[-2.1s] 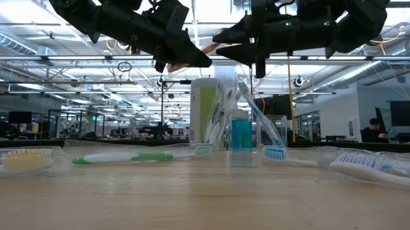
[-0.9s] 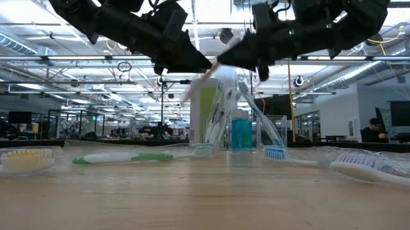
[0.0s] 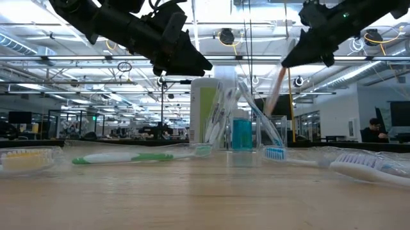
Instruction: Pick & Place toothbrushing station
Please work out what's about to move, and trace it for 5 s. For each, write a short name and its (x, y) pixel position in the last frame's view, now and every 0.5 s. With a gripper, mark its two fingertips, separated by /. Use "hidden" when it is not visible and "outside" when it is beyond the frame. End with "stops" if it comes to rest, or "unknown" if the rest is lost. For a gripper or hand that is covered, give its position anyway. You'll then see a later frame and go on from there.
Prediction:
orange toothbrush in wrapper: (279, 79) (281, 102) (281, 109) (279, 112) stops
green and white toothbrush in wrapper: (142, 156) (142, 156) (142, 156) (142, 156) (142, 156) (142, 156) (146, 153) (164, 127) (191, 87) (211, 72) (222, 96)
robot's left gripper: (205, 73)/(211, 67) (205, 73)/(211, 67) (205, 73)/(211, 67) (199, 91)/(202, 82) (180, 110)/(184, 102) (174, 155)/(178, 153) (177, 155)/(179, 155) (202, 87)/(202, 87) (212, 25)/(212, 25) (221, 50)/(221, 50) (229, 77)/(229, 77)
robot's right gripper: (284, 65)/(284, 65) (283, 89)/(284, 90) (282, 101)/(285, 102) (279, 88)/(284, 90) (285, 95)/(290, 98) (286, 95)/(291, 100) (291, 103)/(295, 107) (290, 102)/(295, 106) (286, 99)/(291, 103) (284, 97)/(288, 101) (283, 96)/(287, 100)

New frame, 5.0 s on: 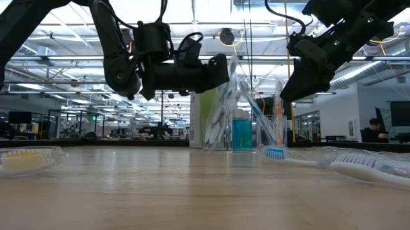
green and white toothbrush in wrapper: (222, 96) (219, 109) (217, 111) stops
robot's left gripper: (229, 77)/(229, 77) (228, 95)/(228, 95) (219, 95)/(223, 96) (212, 76)/(221, 77) (196, 47)/(203, 44) (192, 56)/(199, 54) (195, 54)/(202, 51) (202, 42)/(209, 38) (200, 51)/(207, 47) stops
robot's right gripper: (283, 96)/(287, 100) (283, 96)/(287, 100) (283, 96)/(287, 100) (275, 86)/(277, 91) (274, 41)/(270, 53) (334, 0)/(311, 22) outside outside outside outside outside

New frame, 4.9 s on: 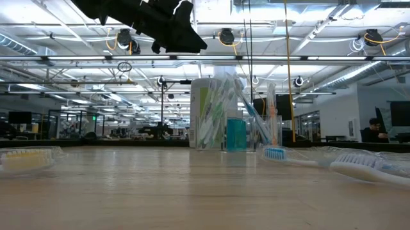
small blue mouthwash bottle: hidden hidden (370, 86) (318, 90) (265, 94) (223, 96) (222, 95) (217, 91) (215, 93) (217, 90) (220, 80)
robot's left gripper: (201, 50)/(207, 47) (201, 47)/(207, 44) (214, 34)/(215, 26) (202, 61)/(205, 48) (201, 64)/(205, 50) (200, 92)/(208, 78) (209, 103)/(220, 87) (212, 99)/(218, 89) (212, 98)/(217, 92) (212, 98)/(217, 92) (215, 94)/(219, 88)
robot's right gripper: outside outside outside/(393, 100) (266, 80)/(260, 72) (235, 85)/(228, 77) (235, 96)/(229, 88) (234, 96)/(229, 88) (229, 92)/(225, 84) (230, 92)/(225, 84) (232, 89)/(227, 75) (254, 61)/(255, 53)

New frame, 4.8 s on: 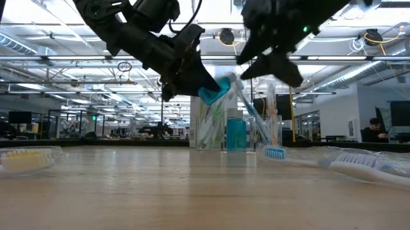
small blue mouthwash bottle: (217, 89) (225, 68) (232, 51) (233, 49) (233, 46) (234, 43) (234, 40) (234, 40) (234, 42) (234, 43) (234, 45)
robot's left gripper: (214, 96)/(218, 89) (223, 80)/(226, 73) (231, 60)/(232, 52) (232, 57)/(232, 50) (235, 47)/(235, 40) stops
robot's right gripper: (244, 77)/(241, 64) (265, 61)/(266, 61) (256, 35)/(253, 45) (246, 26)/(241, 43) (237, 23)/(233, 40) (233, 22)/(230, 37) (233, 21)/(231, 30) (233, 21)/(231, 29) (232, 26)/(231, 34) stops

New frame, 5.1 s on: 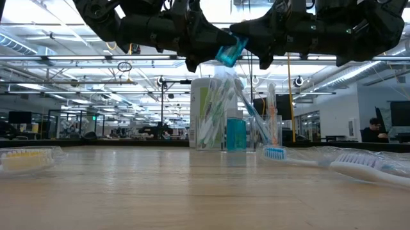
small blue mouthwash bottle: (234, 46) (234, 55) (238, 79) (243, 103) (244, 118) (243, 128) stops
blue and white toothbrush in wrapper: (332, 163) (332, 163) (332, 163) (332, 163) (332, 163) (332, 163) (332, 163) (332, 163) (332, 163) (324, 162) (317, 142)
robot's left gripper: (234, 50)/(235, 41) (227, 56)/(229, 44) (201, 64)/(204, 54) (201, 66)/(204, 57) (200, 67)/(204, 58) (200, 67)/(204, 58) (199, 69)/(202, 61) (197, 72)/(200, 64) (197, 72)/(200, 64) (197, 71)/(200, 62) (175, 74)/(176, 63)
robot's right gripper: (232, 30)/(231, 36) (231, 41)/(230, 46) (244, 73)/(246, 76) (240, 90)/(242, 92) (240, 103)/(242, 105) (238, 102)/(242, 105) (236, 37)/(235, 44) (271, 74)/(269, 82) (302, 156)/(296, 156) (300, 164)/(296, 163) (296, 145)/(296, 145)

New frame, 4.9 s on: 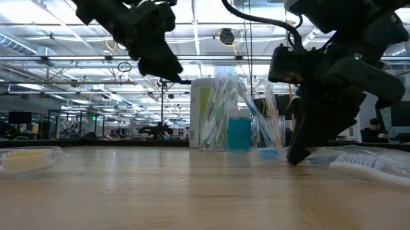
blue and white toothbrush in wrapper: (323, 160) (294, 68) (268, 51) (267, 72) (266, 93) (266, 109) (266, 112) stops
robot's left gripper: (181, 81)/(182, 71) (153, 42)/(152, 33) (144, 37)/(143, 27) (145, 40)/(145, 31) (148, 48)/(149, 40) (148, 51)/(149, 44) (147, 53)/(149, 43) (143, 55)/(144, 40) (131, 90)/(127, 72) (53, 137)/(37, 114) outside
robot's right gripper: (297, 157)/(296, 157) (264, 59)/(264, 59) (252, 30)/(252, 30) (260, 57)/(261, 57) (253, 80)/(253, 80) (257, 92)/(257, 92) (257, 87)/(260, 88) (260, 69)/(266, 71) (259, 22)/(264, 25) (263, 13)/(267, 18) (263, 11)/(266, 18)

